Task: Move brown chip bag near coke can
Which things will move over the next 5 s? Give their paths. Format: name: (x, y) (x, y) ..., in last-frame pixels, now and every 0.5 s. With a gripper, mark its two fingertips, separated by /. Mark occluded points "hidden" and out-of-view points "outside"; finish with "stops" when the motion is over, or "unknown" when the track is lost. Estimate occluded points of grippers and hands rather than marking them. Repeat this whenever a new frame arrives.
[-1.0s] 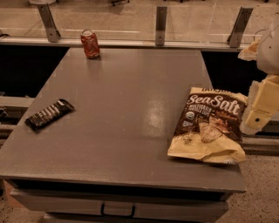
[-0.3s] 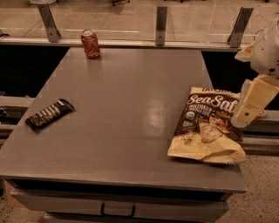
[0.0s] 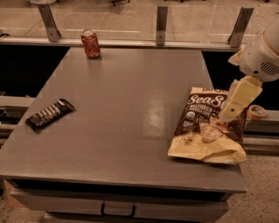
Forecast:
brown chip bag: (208, 126) (208, 126) (210, 123) (211, 118) (214, 115) (218, 102) (230, 63) (232, 55) (223, 54) (197, 51) (195, 50)
robot gripper with yellow fingers: (225, 119)/(229, 61) (213, 121)/(220, 79) (207, 121)/(214, 91) (203, 120)/(210, 100) (204, 116)/(207, 110) (209, 102)/(213, 95) (227, 59)/(230, 52) (229, 50)/(232, 43) (220, 48)/(223, 41) (194, 45)/(197, 38) (192, 44)/(195, 38)

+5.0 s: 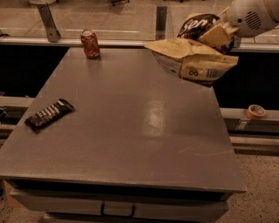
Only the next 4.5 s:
brown chip bag: (195, 50) (160, 45) (124, 40) (111, 45) (99, 49) (101, 51) (104, 54) (106, 58) stops
robot gripper with yellow fingers: (192, 44)/(195, 38) (160, 40)/(162, 34) (127, 36)/(128, 31) (114, 40)/(115, 36) (100, 45)/(102, 40) (102, 46)/(103, 41) (99, 47)/(108, 43) (102, 45)/(117, 41) (122, 33)/(130, 29) (154, 20)/(160, 17)

